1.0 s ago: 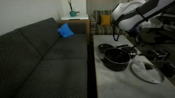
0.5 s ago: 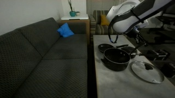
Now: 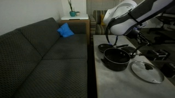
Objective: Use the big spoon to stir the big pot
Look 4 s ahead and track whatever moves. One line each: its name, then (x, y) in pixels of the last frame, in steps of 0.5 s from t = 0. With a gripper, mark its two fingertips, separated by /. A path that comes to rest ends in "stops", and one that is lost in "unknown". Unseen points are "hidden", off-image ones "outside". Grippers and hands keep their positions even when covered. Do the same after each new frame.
big black spoon: (136, 50) (133, 53) (126, 54) (123, 54) (123, 55) (127, 59) stops
gripper: (149, 42)/(150, 45) (143, 48)/(144, 50) (133, 50)/(134, 52) (128, 49)/(129, 51) (123, 48)/(123, 50) (123, 46)/(123, 48) (128, 43)/(127, 46) (126, 43)/(125, 45) (123, 38)/(120, 44)

